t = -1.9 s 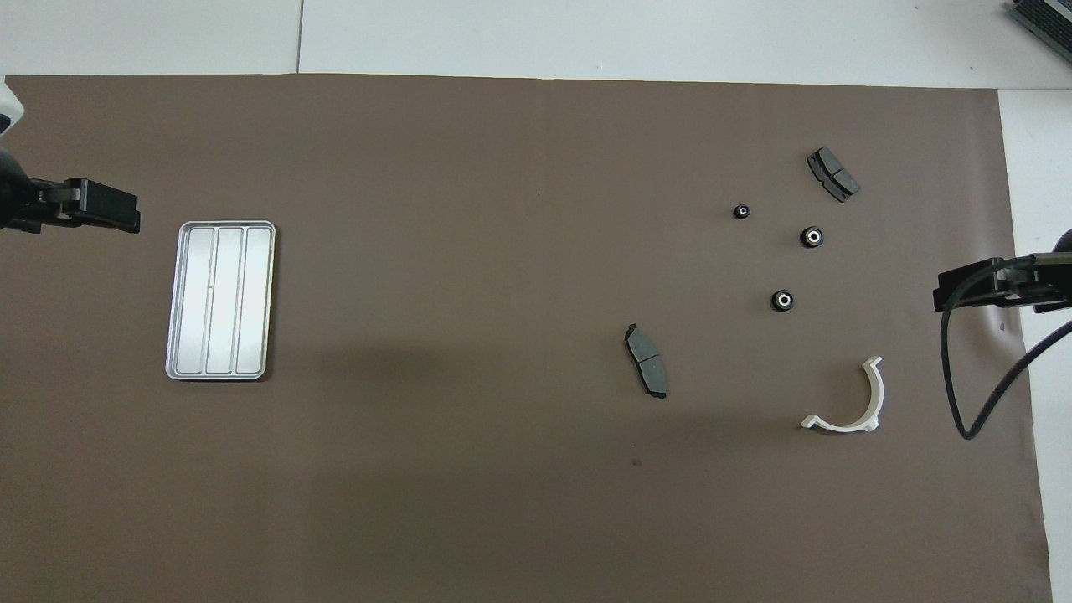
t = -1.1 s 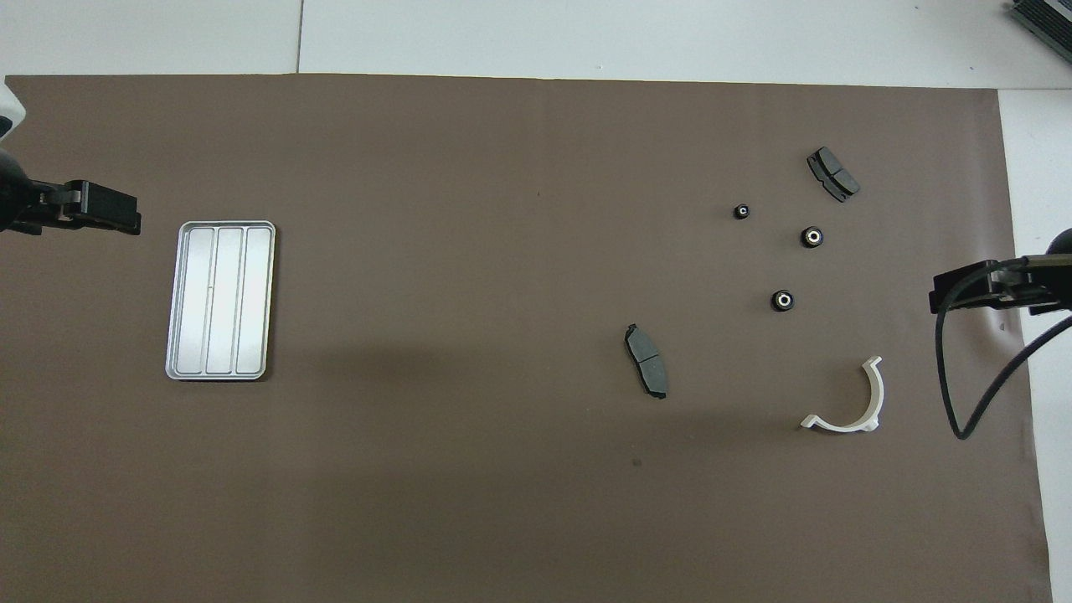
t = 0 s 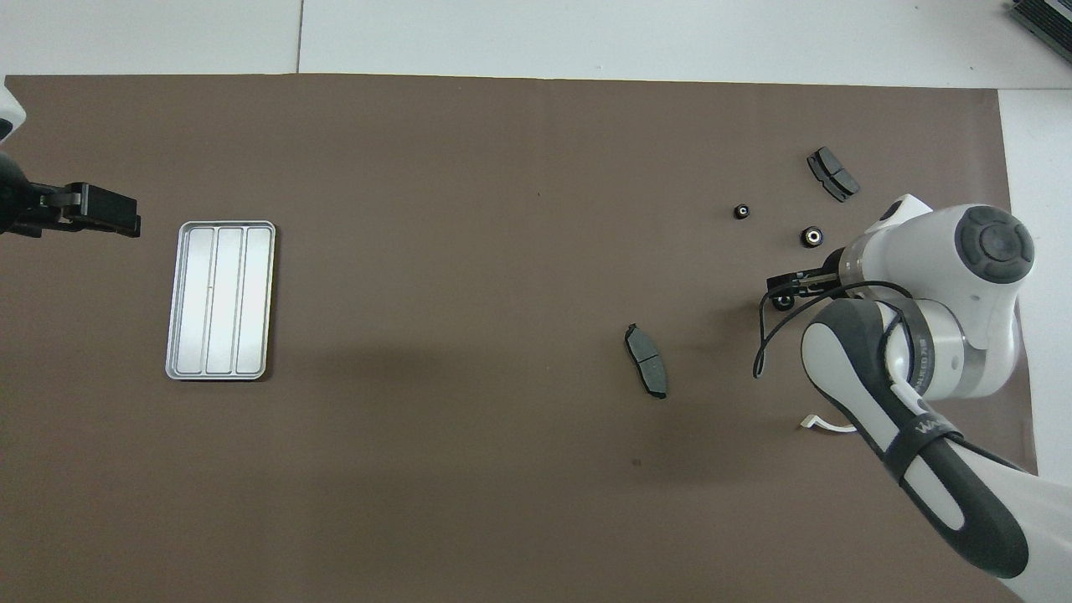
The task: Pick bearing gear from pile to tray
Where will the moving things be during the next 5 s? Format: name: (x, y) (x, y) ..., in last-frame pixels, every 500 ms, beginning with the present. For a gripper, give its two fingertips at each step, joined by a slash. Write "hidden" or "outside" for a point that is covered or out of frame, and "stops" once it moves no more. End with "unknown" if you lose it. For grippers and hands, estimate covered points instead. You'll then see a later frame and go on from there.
black bearing gear: (782, 301) (782, 301) hidden hidden hidden hidden hidden hidden hidden hidden (489, 337)
robot's right gripper: (836, 281)/(777, 288) (823, 290)/(767, 298) (811, 294)/(758, 303) (801, 296)/(763, 302) (791, 296)/(770, 299) (788, 282)/(767, 285) (699, 266)/(675, 266) (570, 292)/(547, 288) (502, 331)/(480, 328) (518, 335)/(473, 329) (608, 276)/(546, 264)

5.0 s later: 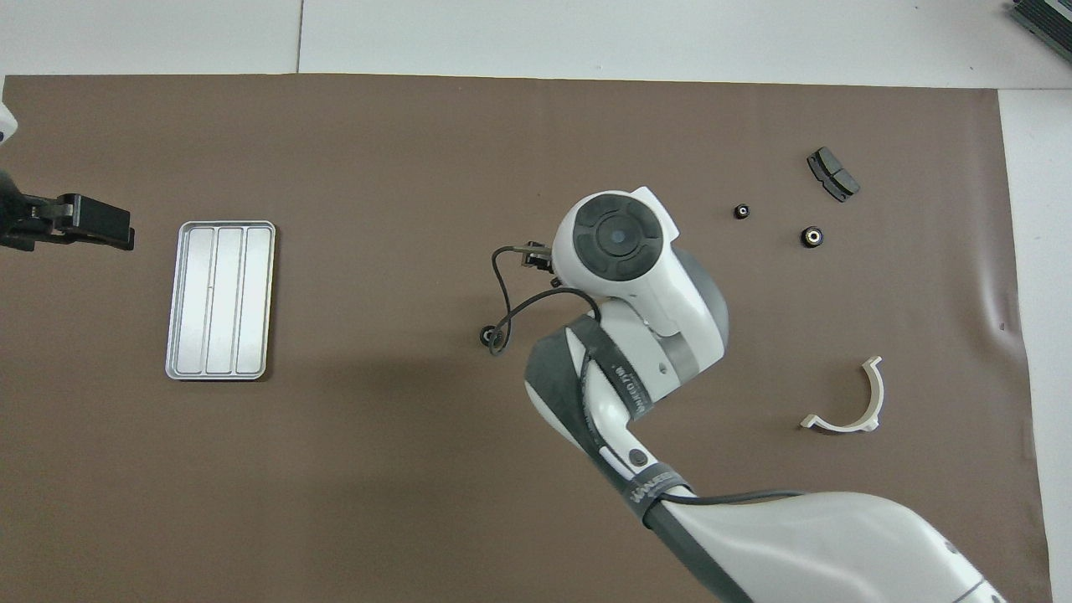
robot's left gripper: (121, 236)/(27, 237) (132, 267)/(39, 269) (207, 258)/(121, 266) (431, 267)/(356, 271) (520, 272)/(455, 279) (518, 279)/(460, 284) (518, 305)/(461, 310) (514, 314)/(459, 318) (508, 319)/(469, 322) (498, 322)/(476, 324) (491, 319)/(474, 320)
robot's right gripper: (608, 276)/(546, 264) (770, 213)/(705, 214) (790, 202)/(732, 211) (772, 200)/(718, 209) (760, 203)/(721, 210) (757, 204)/(723, 209) (746, 204)/(732, 206) stops

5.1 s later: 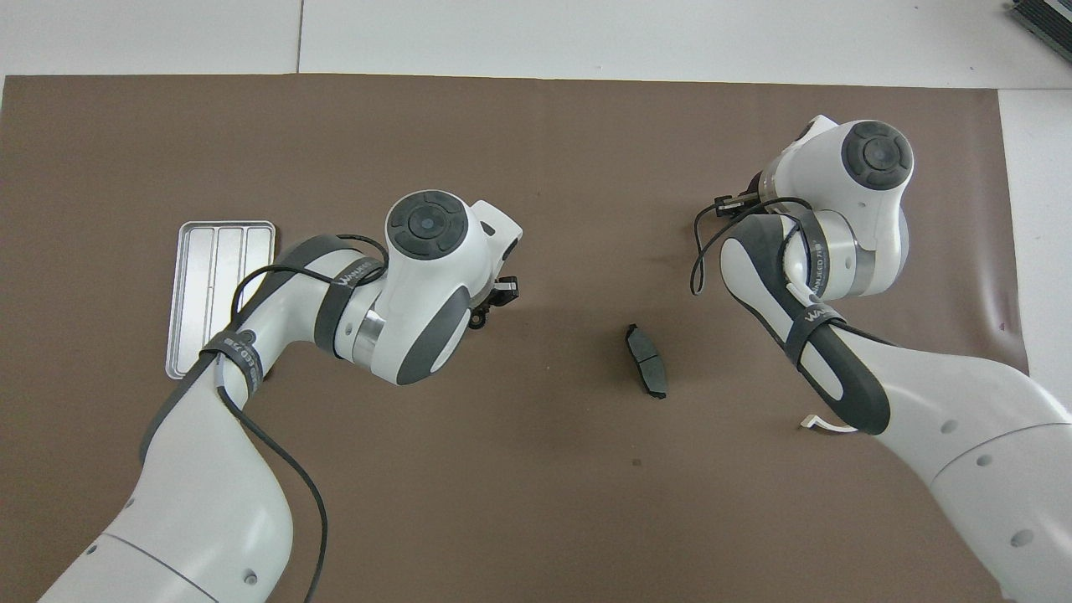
black bearing gear: (476, 320) (330, 271) (236, 278) (225, 286) (231, 285) hidden hidden (231, 285) stops
robot's left gripper: (484, 303)/(466, 306) (335, 252)/(316, 253) (247, 261)/(229, 259) (235, 271)/(216, 269) (260, 258)/(201, 251) (367, 247)/(307, 252) (469, 269)/(410, 279) (515, 279)/(458, 287) (522, 296)/(486, 299) (520, 303)/(491, 306) (508, 302)/(496, 303)
robot's right gripper: (746, 206)/(732, 209) (667, 214)/(653, 213) (539, 269)/(525, 266) (510, 291)/(496, 288) (548, 277)/(498, 266) (714, 212)/(649, 210) (835, 208)/(775, 222) (850, 225)/(799, 244) (836, 224)/(786, 243) (829, 227)/(788, 243) (823, 228)/(795, 238)

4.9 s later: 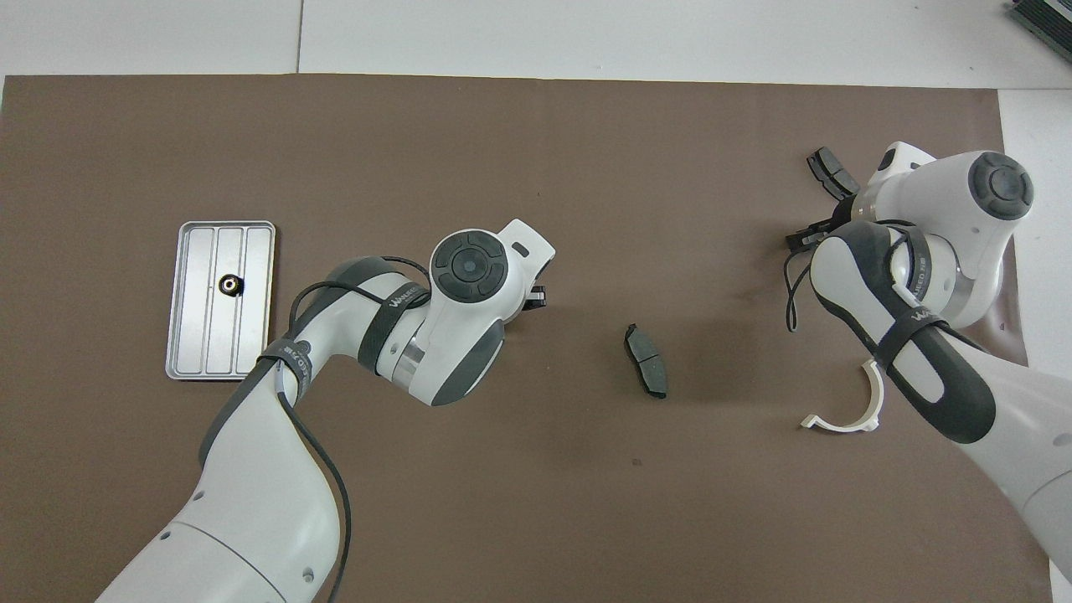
small black bearing gear: hidden hidden (317, 246) (203, 280) (198, 286) (198, 288) hidden hidden (198, 288) stops
robot's left gripper: (508, 302)/(496, 303) (476, 273)/(463, 274) (320, 243)/(307, 242) (200, 276)/(189, 272) (195, 291)/(182, 284) (217, 284)/(164, 263) (332, 263)/(272, 262) (430, 257)/(372, 275) (504, 248)/(448, 271) (526, 259)/(473, 279) (533, 270)/(484, 289)
robot's right gripper: (825, 227)/(793, 240) (820, 228)/(801, 235) (789, 221)/(768, 225) (683, 225)/(660, 223) (555, 276)/(533, 271) (521, 288)/(501, 282) (541, 286)/(488, 273) (649, 221)/(589, 208) (775, 197)/(707, 189) (871, 206)/(796, 198) (992, 249)/(909, 242)

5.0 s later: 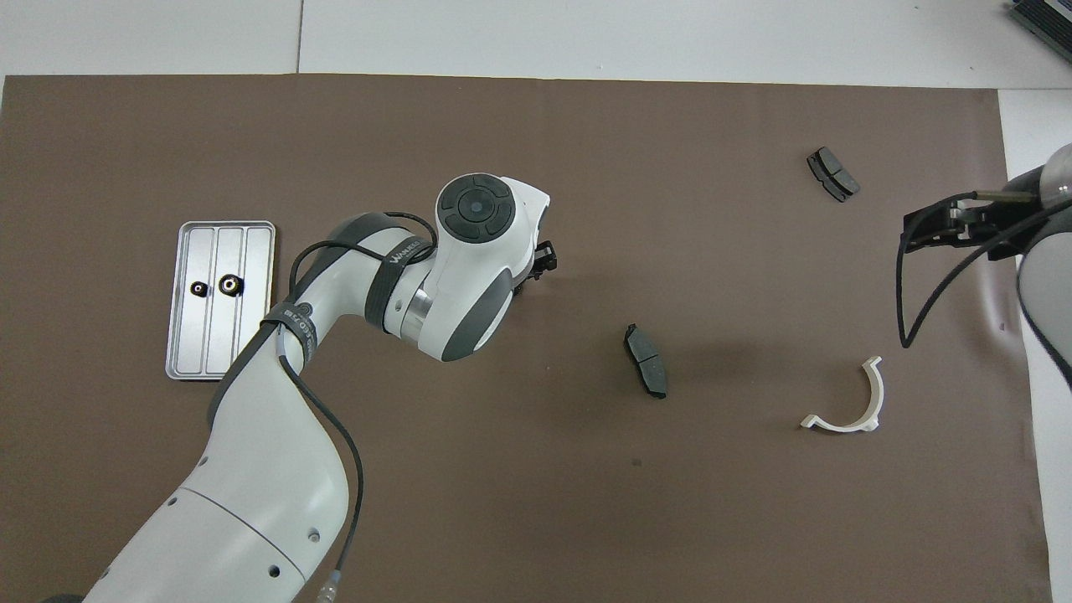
robot's left gripper: (533, 270)/(484, 289) (534, 284)/(491, 300) (529, 289)/(500, 300) (520, 288)/(504, 294) (434, 260)/(416, 263) (286, 278)/(267, 276) (224, 315)/(207, 310) (230, 322)/(208, 316) (227, 292)/(167, 274) (167, 243)/(87, 222) (182, 246)/(87, 229)
robot's right gripper: (992, 249)/(909, 242) (1052, 259)/(965, 254) (1064, 296)/(973, 293) (1058, 307)/(968, 304) (1042, 298)/(949, 299) stops

